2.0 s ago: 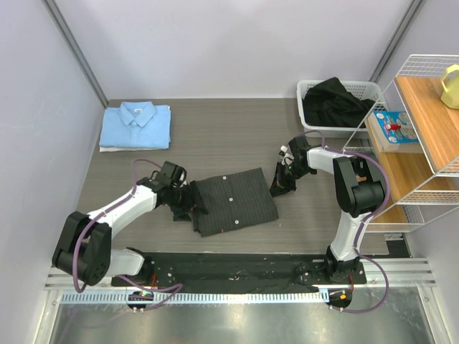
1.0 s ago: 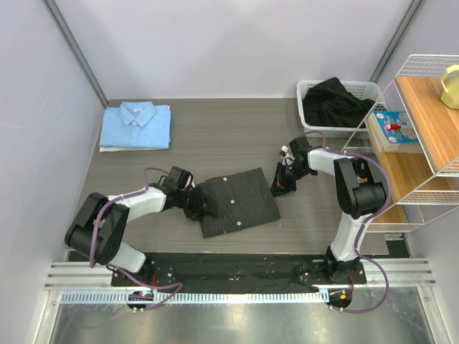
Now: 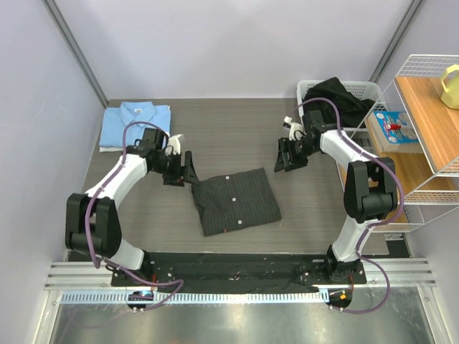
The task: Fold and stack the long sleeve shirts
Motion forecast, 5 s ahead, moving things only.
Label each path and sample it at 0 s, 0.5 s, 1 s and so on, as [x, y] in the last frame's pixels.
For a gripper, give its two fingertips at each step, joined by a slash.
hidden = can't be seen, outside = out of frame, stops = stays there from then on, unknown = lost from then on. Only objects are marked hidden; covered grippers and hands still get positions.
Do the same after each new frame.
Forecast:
dark pinstriped shirt: [235, 201] [234, 197] [233, 193] [233, 193] [233, 193] [233, 193] [233, 194] [237, 193] [245, 191] stops
robot's left gripper: [185, 185]/[199, 183] [199, 180]/[199, 180] [197, 164]/[204, 162] [209, 191]/[214, 188] [196, 180]/[202, 177] [209, 217]/[220, 204] [209, 179]/[219, 173] [208, 188]/[221, 178] [193, 181]/[207, 174] [202, 182]/[216, 175] [220, 187]/[225, 183]
robot's right gripper: [275, 171]/[285, 171] [259, 177]/[264, 177] [260, 173]/[265, 173] [251, 182]/[255, 183] [258, 176]/[262, 179] [243, 206]/[250, 213] [252, 173]/[260, 178] [245, 168]/[251, 171] [230, 162]/[237, 158] [252, 189]/[260, 183] [255, 191]/[263, 185]

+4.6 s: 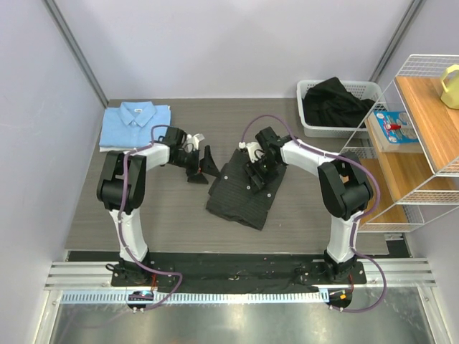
dark pinstriped shirt: [245, 191] [246, 188] [240, 184] [209, 144] [205, 151] [224, 185] [224, 188] [233, 194] [238, 196] [233, 186] [233, 194]
robot's left gripper: [209, 183]/[221, 177] [222, 186]/[227, 182] [228, 179]/[228, 179] [204, 129]/[204, 129] [227, 180]/[228, 181] [238, 197]/[241, 212] [209, 173]/[210, 182] [219, 225]/[220, 227] [219, 168]/[232, 182] [195, 182]/[204, 191] [214, 204]/[217, 209]
robot's right gripper: [254, 192]/[263, 186] [255, 190]/[263, 184] [254, 189]/[263, 182] [276, 178]/[290, 175] [281, 183]/[295, 182] [284, 185]/[298, 184] [282, 187]/[294, 186] [283, 183]/[297, 183] [268, 182]/[280, 181] [235, 165]/[236, 164] [257, 137]/[266, 130]

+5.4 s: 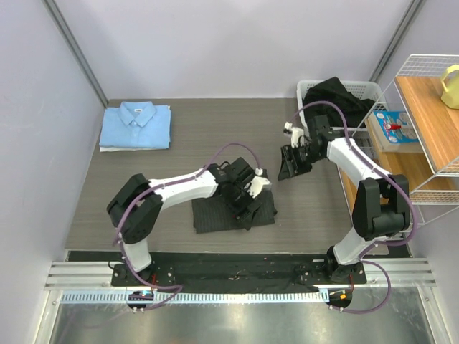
robot's left gripper: [241, 217]/[249, 227] [194, 182]/[203, 187] [188, 185]/[197, 188] [183, 185]/[193, 187] [182, 185]/[192, 187] [181, 186]/[192, 187] [181, 186]/[192, 187] [181, 186]/[192, 187] [181, 186]/[192, 187] [186, 190]/[193, 190] [193, 193]/[196, 193]
robot's right gripper: [280, 178]/[287, 176] [274, 176]/[280, 176] [265, 180]/[272, 180] [259, 180]/[264, 180] [264, 175]/[272, 174] [259, 180]/[265, 179] [259, 181]/[266, 180] [256, 173]/[264, 171] [255, 181]/[262, 180] stops

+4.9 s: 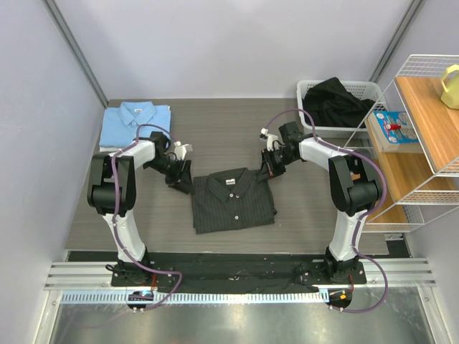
dark pinstriped shirt: [233, 201] [234, 200] [235, 198] [235, 195] [234, 193] [232, 188] [232, 186] [235, 181] [240, 177] [240, 173] [241, 172]
robot's left gripper: [190, 193]/[195, 192] [196, 192]/[196, 192] [197, 184]/[197, 184] [197, 186]/[197, 186] [195, 181]/[195, 181] [187, 175]/[196, 175] [212, 201]/[220, 201] [202, 191]/[210, 186] [155, 141]/[179, 145] [154, 174]/[175, 165] [174, 193]/[190, 181]
robot's right gripper: [259, 181]/[259, 181] [259, 180]/[259, 180] [267, 174]/[267, 174] [268, 179]/[268, 179] [266, 172]/[266, 172] [264, 162]/[274, 160] [242, 192]/[252, 191] [255, 183]/[262, 187] [228, 180]/[234, 171] [217, 212]/[219, 204] [215, 201]/[215, 201]

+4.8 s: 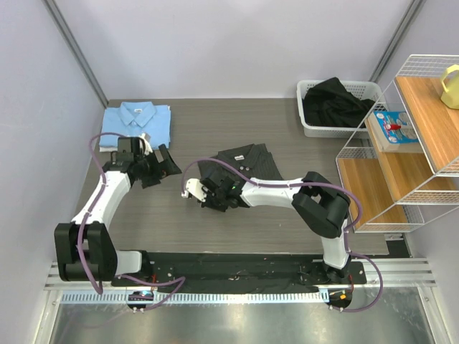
dark pinstriped shirt: [241, 173] [240, 170] [237, 172] [231, 173] [224, 168] [201, 134] [186, 123] [174, 120] [165, 116] [161, 114] [152, 114]
robot's left gripper: [162, 181]/[181, 171] [185, 186]/[195, 170] [193, 177]/[201, 160] [199, 168]/[206, 157] [205, 150]/[205, 150] [184, 107]/[184, 107] [172, 100]/[172, 100] [162, 94]/[163, 94] [159, 88]/[160, 88] [156, 85]/[156, 85] [134, 89]/[134, 89]
robot's right gripper: [215, 204]/[215, 204] [211, 187]/[211, 187] [199, 178]/[199, 178] [193, 175]/[193, 175] [192, 171]/[199, 163] [246, 149]/[265, 138] [246, 158]/[265, 146] [247, 160]/[265, 148] stops

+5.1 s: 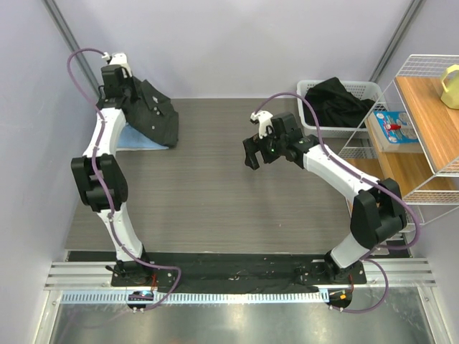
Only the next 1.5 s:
dark pinstriped shirt: [150, 115] [141, 120] [136, 124] [136, 124]
robot's left gripper: [132, 91]/[132, 91] [112, 105]/[116, 104] [84, 107]/[109, 103] [143, 124]/[166, 125]
robot's right gripper: [246, 163]/[264, 152] [245, 165]/[263, 153] [261, 153]/[280, 144] [282, 155]/[302, 152]

